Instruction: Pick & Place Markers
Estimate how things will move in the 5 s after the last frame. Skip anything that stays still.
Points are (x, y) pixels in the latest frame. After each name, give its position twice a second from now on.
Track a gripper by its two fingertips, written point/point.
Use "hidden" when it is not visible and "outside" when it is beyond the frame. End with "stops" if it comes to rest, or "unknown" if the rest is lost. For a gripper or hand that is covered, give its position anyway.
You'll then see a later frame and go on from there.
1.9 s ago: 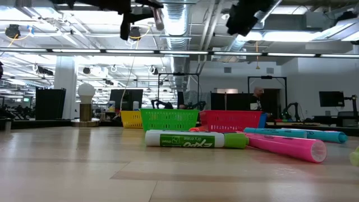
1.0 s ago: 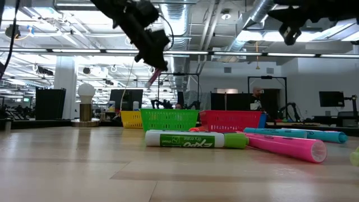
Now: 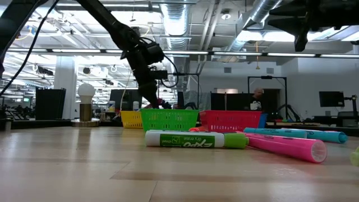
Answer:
robot's left gripper: (157, 106)/(157, 107) (157, 113)/(156, 114) (155, 114)/(154, 115) (157, 113)/(156, 115) (160, 81)/(162, 83) (172, 23)/(174, 13) (188, 42)/(188, 28) (191, 95)/(191, 87) (189, 118)/(186, 115) (186, 131)/(182, 132) (186, 131)/(182, 133)
robot's right gripper: (268, 15)/(266, 23) (268, 15)/(266, 23) (268, 15)/(266, 23) (268, 15)/(266, 23) (268, 15)/(266, 23) (268, 15)/(266, 23) (268, 18)/(266, 26) (268, 23)/(267, 30) stops

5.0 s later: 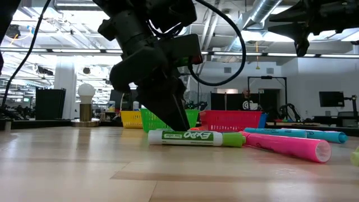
dark-capped dry erase marker: (194, 136) (194, 136) (194, 136) (199, 98) (195, 33) (171, 16) (157, 31) (156, 67) (154, 93) (147, 107) hidden
robot's left gripper: (186, 131)/(182, 133) (178, 138)/(173, 141) (178, 139)/(176, 140) (183, 116)/(181, 117) (184, 16)/(184, 12) (157, 1)/outside (150, 35)/(151, 36) (149, 68)/(150, 69) (146, 93)/(146, 94) (140, 108)/(140, 109) (139, 109)/(139, 109)

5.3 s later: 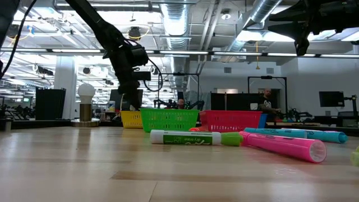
green Expo marker: (196, 138) (196, 138) (196, 138) (196, 138) (196, 138) (196, 138) (196, 138) (197, 138) (199, 137) (190, 136) (175, 29)
robot's left gripper: (139, 110)/(139, 110) (138, 118)/(138, 119) (140, 113)/(139, 115) (155, 59)/(156, 56) (168, 6)/outside (182, 59)/(182, 47) (182, 114)/(182, 110) (183, 135)/(183, 135) (183, 150)/(185, 151) (181, 144)/(182, 143) (172, 37)/(171, 31)
robot's right gripper: (268, 22)/(267, 30) (268, 22)/(267, 30) (268, 22)/(267, 30) (268, 22)/(267, 30) (268, 22)/(267, 30) (268, 23)/(267, 31) (268, 26)/(267, 34) (268, 29)/(267, 36) (270, 41)/(269, 48) (272, 48)/(271, 54) (271, 48)/(271, 54)

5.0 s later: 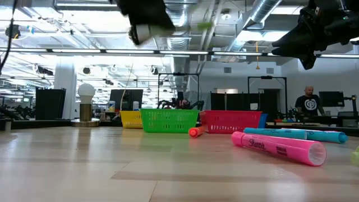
green Expo marker: (175, 29) hidden hidden (148, 57) (145, 92) (144, 111) hidden hidden hidden hidden hidden
pink Sharpie highlighter: (282, 148) (286, 148) stops
robot's left gripper: (172, 37)/(171, 31) outside (149, 21)/(150, 21) (146, 59)/(147, 59) (145, 97)/(145, 98) (144, 114)/(144, 115) (144, 114)/(144, 115) (144, 111)/(142, 113) (150, 61)/(152, 62) (155, 13)/(158, 4) (166, 7)/outside
robot's right gripper: (271, 48)/(271, 54) (271, 48)/(271, 54) (271, 48)/(271, 54) (271, 48)/(271, 54) (271, 48)/(271, 54) (271, 48)/(271, 54) (271, 48)/(271, 54) (271, 48)/(271, 54) (270, 42)/(270, 49) (270, 41)/(270, 48) (272, 38)/(271, 46)

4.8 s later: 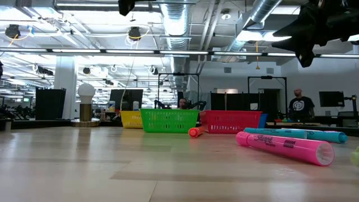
pink highlighter: (314, 134) (314, 134) (314, 134) (314, 134) (314, 134) (314, 134) (314, 134) (314, 134) (314, 134) (314, 134) (309, 128)
blue highlighter: (275, 134) (275, 134) (275, 134) (275, 134) (275, 134) (275, 134) (275, 134) (275, 134) (275, 134) (274, 134) (266, 134)
blue highlighter: (314, 135) (314, 135) (314, 135) (314, 135) (314, 135) (314, 135) (314, 135) (314, 135) (314, 135) (312, 135) (303, 135)
robot's left gripper: outside (174, 47)/(180, 37) (181, 98)/(191, 94) (195, 90)/(205, 82) (198, 71)/(205, 63) (195, 49)/(201, 41) (184, 34)/(189, 26) (162, 38)/(165, 31) (140, 36)/(142, 28) (138, 34)/(140, 26) (139, 33)/(140, 25)
robot's right gripper: (272, 39)/(271, 47) (274, 36)/(272, 45) (275, 39)/(273, 47) (276, 41)/(274, 49) (290, 23)/(284, 34) (297, 49)/(293, 57) (300, 98)/(299, 100) (299, 117)/(301, 118) (313, 120)/(316, 121) (319, 128)/(323, 129) (322, 142)/(326, 141)

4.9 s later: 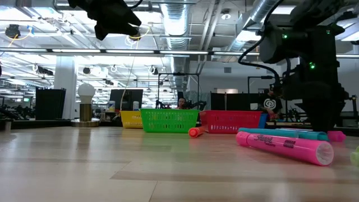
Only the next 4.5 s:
pink highlighter: (316, 135) (283, 100) (236, 45) (203, 8) (183, 9) (177, 13) (172, 18) (165, 39) (165, 64) (168, 91)
blue highlighter: (269, 134) (257, 134) (246, 135) (237, 135) (239, 135) (243, 135) (248, 135) (242, 135) stops
robot's left gripper: (139, 34)/(140, 25) (140, 32)/(141, 23) (149, 22)/(151, 11) (169, 7)/outside (181, 10)/outside (180, 13)/outside (180, 9)/(180, 4) (171, 33)/(172, 30) (181, 62)/(181, 61) (181, 100)/(181, 99)
robot's right gripper: (322, 141)/(326, 140) (321, 139)/(323, 139) (242, 54)/(243, 57) (202, 13)/(203, 18) (180, 11)/(180, 15) (167, 6)/(167, 11) (168, 13)/(169, 21) (206, 58)/(208, 64) (234, 56)/(236, 60) (244, 30)/(244, 34)

